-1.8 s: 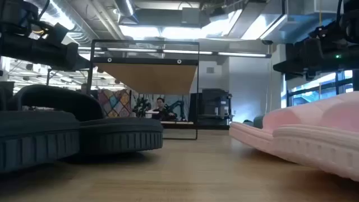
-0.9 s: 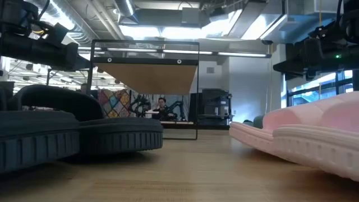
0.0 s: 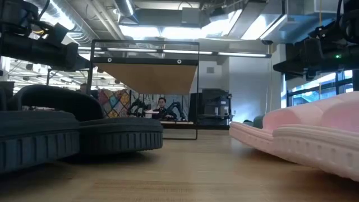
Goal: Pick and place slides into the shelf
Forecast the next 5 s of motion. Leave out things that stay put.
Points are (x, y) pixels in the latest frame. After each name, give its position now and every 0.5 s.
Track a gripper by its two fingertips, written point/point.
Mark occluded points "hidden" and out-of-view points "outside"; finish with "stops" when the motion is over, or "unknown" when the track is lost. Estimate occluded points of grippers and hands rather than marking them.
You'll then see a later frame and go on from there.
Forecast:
robot's right gripper: (273, 68)/(273, 69) (273, 68)/(273, 69) (273, 68)/(273, 69) (273, 68)/(273, 69) (273, 68)/(273, 69) (273, 68)/(273, 69) (273, 68)/(273, 69) (273, 67)/(273, 68) (272, 66)/(274, 69) (273, 62)/(274, 62) (262, 37)/(263, 38)

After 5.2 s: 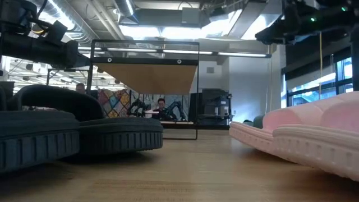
green slide sandal: hidden hidden hidden hidden hidden hidden hidden (268, 67) (238, 42) stops
robot's left gripper: (96, 63)/(96, 63) (96, 63)/(96, 63) (96, 64)/(96, 64) (96, 63)/(96, 63) (96, 64)/(96, 64) (96, 64)/(96, 64) (96, 64)/(96, 64) (97, 48)/(97, 48) (98, 22)/(98, 22) (99, 14)/(99, 14) (99, 14)/(99, 13)
robot's right gripper: (254, 36)/(255, 39) (252, 37)/(250, 38) (292, 86)/(285, 86) (301, 115)/(292, 110) (297, 117)/(289, 112) (294, 116)/(290, 113) (287, 104)/(287, 104) (254, 55)/(253, 55) (230, 27)/(230, 27) stops

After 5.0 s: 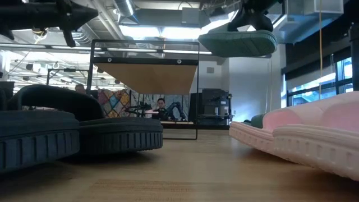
green slide sandal: (238, 42) (238, 43) (219, 42) (207, 48) (205, 49) (205, 49) (203, 47) (199, 48) (183, 63) (174, 67) hidden
robot's left gripper: (99, 14)/(99, 13) (101, 16)/(98, 3) (116, 30)/(116, 16) (146, 37)/(149, 24) (162, 47)/(166, 34) (164, 46)/(167, 35) (165, 43)/(166, 39) (164, 42)/(165, 39) (155, 49)/(155, 47) (148, 55)/(149, 53) (140, 68)/(141, 66)
robot's right gripper: (230, 27)/(230, 27) (230, 28)/(230, 28) (213, 21)/(213, 21) (199, 33)/(199, 33) (198, 31)/(198, 31) (199, 31)/(199, 31) (198, 30)/(198, 30) (200, 31)/(197, 24) (206, 31)/(205, 22) (208, 36)/(207, 27) (209, 40)/(208, 31)

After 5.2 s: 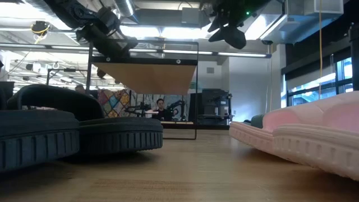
robot's left gripper: (134, 74)/(137, 72) (133, 75)/(136, 72) (133, 75)/(137, 72) (131, 76)/(137, 71) (131, 70)/(137, 65) (143, 34)/(147, 28) (155, 23)/(157, 16) (154, 26)/(156, 19) stops
robot's right gripper: (210, 41)/(209, 32) (210, 41)/(209, 32) (210, 41)/(209, 32) (210, 41)/(209, 32) (209, 41)/(209, 33) (206, 36)/(209, 33) (189, 53)/(191, 51) (181, 70)/(183, 68) (174, 68)/(176, 66) (174, 73)/(176, 71) (174, 77)/(176, 75)

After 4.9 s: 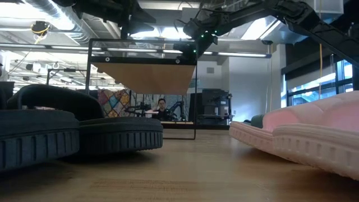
wooden shelf with black metal frame: (141, 85) (141, 85) (132, 83) (122, 81) (117, 80) stops
robot's left gripper: (154, 28)/(156, 22) (154, 28)/(156, 22) (153, 31)/(155, 24) (152, 36)/(154, 29) (152, 36)/(154, 29) (151, 37)/(154, 31) (150, 39)/(153, 33) (152, 36)/(153, 29) (152, 37)/(152, 29) (153, 33)/(153, 25) (153, 32)/(153, 24)
robot's right gripper: (174, 76)/(176, 74) (174, 80)/(176, 78) (169, 78)/(171, 77) (167, 77)/(169, 76) (165, 78)/(166, 77) (167, 73)/(169, 72) (188, 31)/(189, 34) (225, 22)/(219, 27) (267, 54)/(257, 55) (297, 104)/(284, 99) (296, 112)/(283, 105)

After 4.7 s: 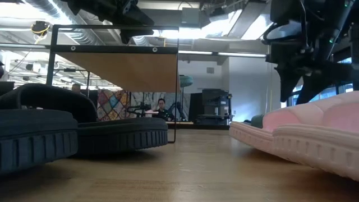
green slide sandal: (279, 126) (278, 126) (278, 125) (278, 124) (265, 93) (252, 61) (233, 32) (215, 21) (214, 26) stops
robot's left gripper: (153, 32)/(153, 24) (153, 32)/(153, 24) (153, 32)/(153, 24) (153, 32)/(153, 24) (153, 32)/(153, 24) (155, 30)/(156, 19) (155, 31)/(157, 20) (160, 17)/(160, 4) (165, 31)/(166, 18) stops
robot's right gripper: (297, 109)/(283, 102) (293, 111)/(281, 105) (283, 109)/(271, 102) (287, 122)/(275, 114) (273, 111)/(273, 110) (248, 64)/(248, 64) (212, 11)/(212, 11) (202, 6)/(202, 6) (201, 10)/(201, 10) stops

